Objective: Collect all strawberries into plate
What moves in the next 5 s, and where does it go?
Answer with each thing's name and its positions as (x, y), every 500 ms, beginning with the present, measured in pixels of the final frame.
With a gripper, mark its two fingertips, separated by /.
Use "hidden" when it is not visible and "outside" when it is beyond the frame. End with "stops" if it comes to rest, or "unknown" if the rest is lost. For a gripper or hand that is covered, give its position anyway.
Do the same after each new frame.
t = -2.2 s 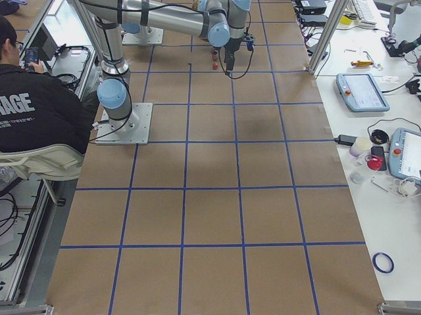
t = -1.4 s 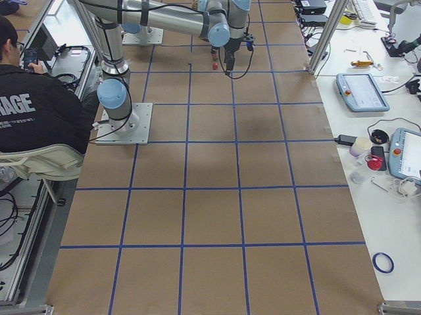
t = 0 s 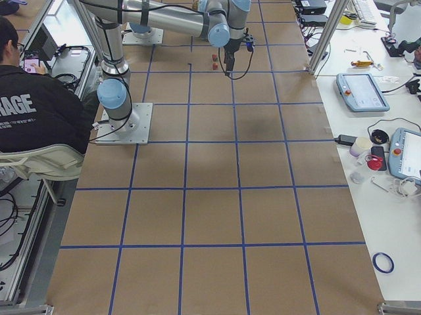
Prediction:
robot's left gripper: (209, 18)/(207, 21) (211, 20)/(209, 25) (220, 14)/(216, 22) (221, 24)/(219, 32) (218, 37)/(218, 44) (216, 47)/(216, 53) (214, 53)/(214, 59) (214, 56)/(214, 58) (217, 48)/(217, 50) (217, 32)/(216, 35) (212, 21)/(210, 24)

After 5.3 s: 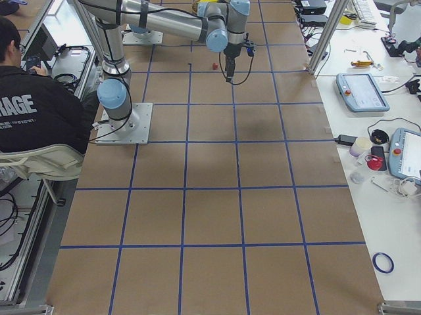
robot's left gripper: (210, 20)/(209, 23) (216, 15)/(213, 23) (219, 20)/(217, 29) (220, 36)/(220, 44) (220, 51)/(221, 57) (217, 60)/(218, 66) (215, 64)/(215, 67) (220, 57)/(220, 59) (220, 39)/(219, 42) (216, 24)/(214, 27) (216, 20)/(213, 26)

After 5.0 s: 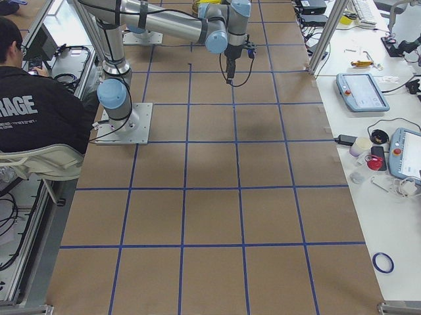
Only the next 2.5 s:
robot's left gripper: (216, 20)/(213, 26) (222, 11)/(220, 20) (228, 2)/(227, 11) outside/(226, 5) outside/(225, 2) outside/(224, 2)
robot's right gripper: (228, 73)/(228, 83) (228, 72)/(228, 82) (225, 61)/(225, 71) (224, 51)/(225, 62) (226, 48)/(226, 60) (226, 45)/(226, 57)

